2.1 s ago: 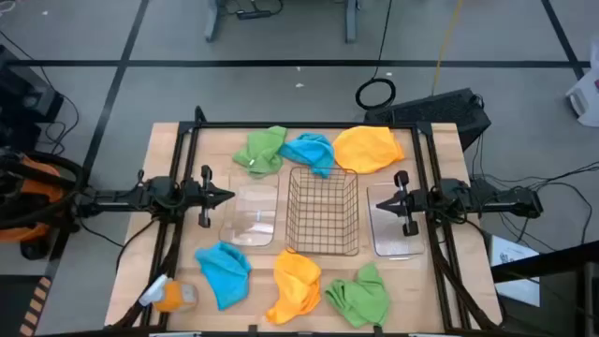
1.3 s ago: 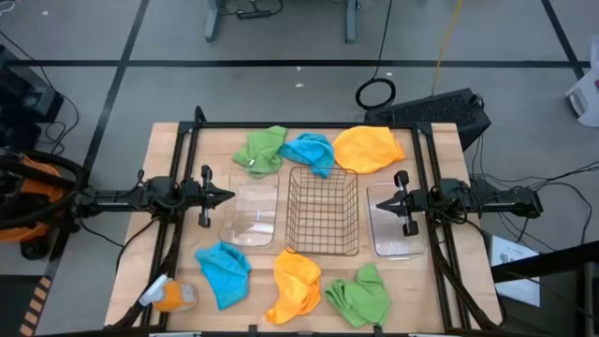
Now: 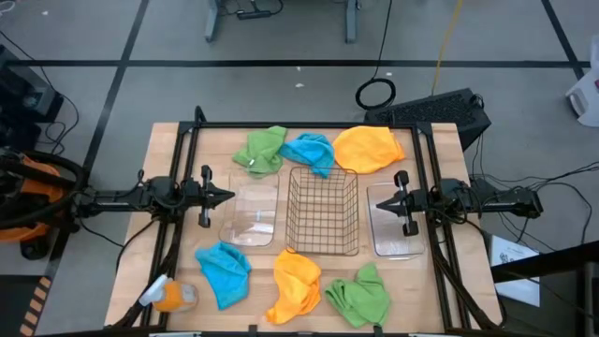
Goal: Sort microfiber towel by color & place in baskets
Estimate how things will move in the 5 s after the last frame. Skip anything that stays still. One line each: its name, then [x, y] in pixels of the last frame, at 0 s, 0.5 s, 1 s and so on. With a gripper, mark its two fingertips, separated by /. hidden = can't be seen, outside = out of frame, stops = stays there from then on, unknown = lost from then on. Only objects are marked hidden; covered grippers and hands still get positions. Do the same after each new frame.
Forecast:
robot's left gripper: [235, 195]/[235, 196] [235, 195]/[235, 196] [235, 195]/[235, 196] [235, 195]/[235, 196] [235, 195]/[235, 196] [235, 195]/[235, 196] [235, 194]/[235, 195] [234, 194]/[234, 195] [219, 180]/[219, 181] [220, 167]/[220, 168] [244, 186]/[244, 187]
robot's right gripper: [376, 206]/[376, 206] [376, 206]/[376, 206] [376, 206]/[376, 206] [376, 206]/[376, 206] [379, 203]/[379, 203] [397, 183]/[397, 183] [400, 166]/[400, 166] [371, 174]/[371, 174] [360, 183]/[360, 183] [357, 185]/[357, 185] [351, 190]/[351, 190]

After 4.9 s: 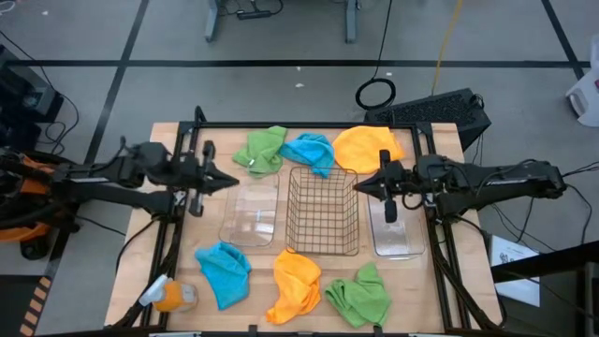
green microfiber towel: [358, 297] [358, 297] [358, 297] [358, 297] [358, 297] [358, 297] [357, 297] [354, 296] [346, 286] [332, 265] [318, 244]
robot's left gripper: [241, 182]/[240, 183] [252, 190]/[252, 191] [254, 193]/[254, 194] [259, 204]/[259, 205] [267, 212]/[266, 213] [271, 220]/[271, 221] [271, 220]/[271, 221] [272, 220]/[272, 221] [282, 225]/[282, 227] [288, 229]/[287, 235] [293, 222]/[289, 248]
robot's right gripper: [352, 188]/[352, 188] [354, 207]/[354, 207] [363, 234]/[363, 234] [368, 277]/[368, 276] [370, 311]/[367, 295] [363, 310]/[361, 287] [360, 304]/[359, 284] [360, 295]/[360, 294] [354, 297]/[353, 296] [334, 276]/[334, 275] [325, 246]/[325, 245]

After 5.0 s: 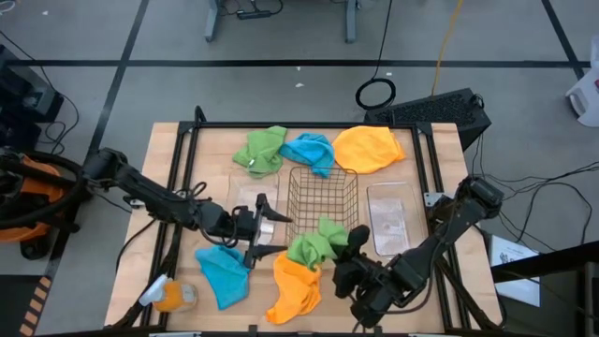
green microfiber towel: [318, 244] [318, 236] [315, 239] [310, 246] [307, 249] [302, 237] [298, 222] [297, 217] [302, 227] [308, 237] [305, 233]
robot's left gripper: [293, 222]/[289, 248] [308, 229]/[304, 262] [311, 231]/[307, 264] [308, 247]/[306, 259] [305, 250]/[305, 251] [289, 235]/[289, 236] [288, 213]/[288, 214] [287, 206]/[287, 207] [290, 202]/[290, 204] [302, 216]/[301, 218] [304, 229]/[303, 231]
robot's right gripper: [325, 246]/[325, 245] [320, 229]/[320, 228] [316, 243]/[316, 242] [310, 242]/[310, 241] [309, 251]/[310, 240] [327, 257]/[330, 241] [332, 254]/[335, 240] [317, 232]/[326, 217] [312, 235]/[313, 234] [311, 241]/[313, 238] [307, 233]/[317, 215]

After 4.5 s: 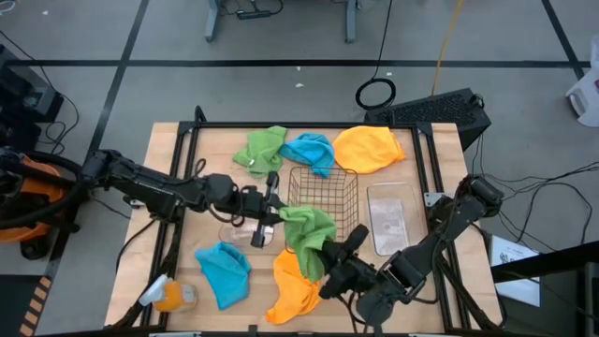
green microfiber towel: [308, 237] [305, 233] [302, 229] [303, 223] [320, 209] [320, 203] stops
robot's left gripper: [302, 216]/[301, 218] [304, 229]/[303, 231] [301, 237]/[301, 239] [304, 223]/[301, 233] [297, 200]/[297, 222] [285, 205]/[287, 227] [285, 225]/[283, 249] stops
robot's right gripper: [311, 241]/[313, 238] [307, 233]/[317, 215] [299, 231]/[301, 225] [307, 220]/[307, 220] [330, 207]/[330, 207] [327, 198]/[327, 198] [331, 199]/[331, 199] [327, 197]/[328, 192] [329, 196]/[332, 185] [320, 196]/[321, 194] [320, 197]/[320, 197]

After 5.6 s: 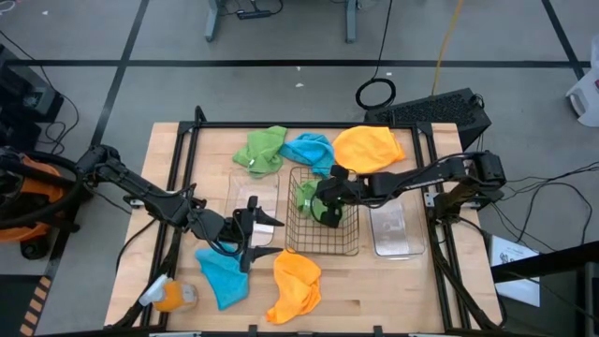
robot's left gripper: [285, 226]/[283, 250] [285, 226]/[283, 250] [281, 204]/[285, 228] [269, 151]/[277, 172] [245, 113]/[257, 130] [241, 112]/[253, 126] [255, 134]/[261, 146] [259, 148]/[265, 158] [260, 152]/[262, 158] [264, 151]/[264, 151] [266, 130]/[266, 130]

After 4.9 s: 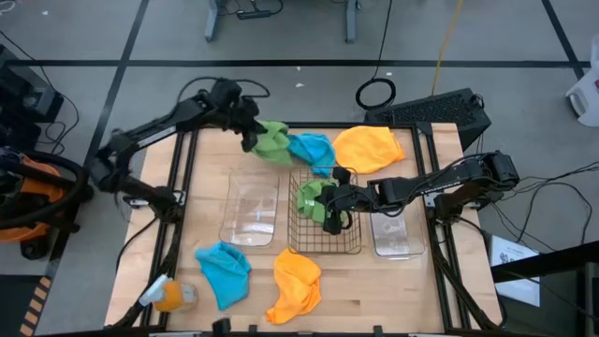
green microfiber towel: [270, 143] [267, 142] [272, 145] [274, 144] [270, 130] [259, 131] [264, 143] [267, 159] [275, 175] [288, 193] [290, 194]
robot's left gripper: [266, 131]/[266, 131] [261, 131]/[261, 131] [271, 136]/[271, 136] [274, 136]/[274, 136] [256, 108]/[256, 108] [252, 114]/[252, 115] [256, 123]/[256, 124] [261, 139]/[261, 140] [277, 164]/[276, 165] [293, 183]/[292, 184] [293, 192]/[292, 193]
robot's right gripper: [314, 199]/[314, 199] [306, 187]/[308, 181] [304, 165]/[309, 155] [296, 157]/[300, 150] [302, 153]/[302, 153] [305, 145]/[308, 141] [319, 143]/[326, 135] [316, 142]/[323, 131] [306, 202]/[309, 179] [292, 217]/[296, 189] [284, 204]/[287, 190]

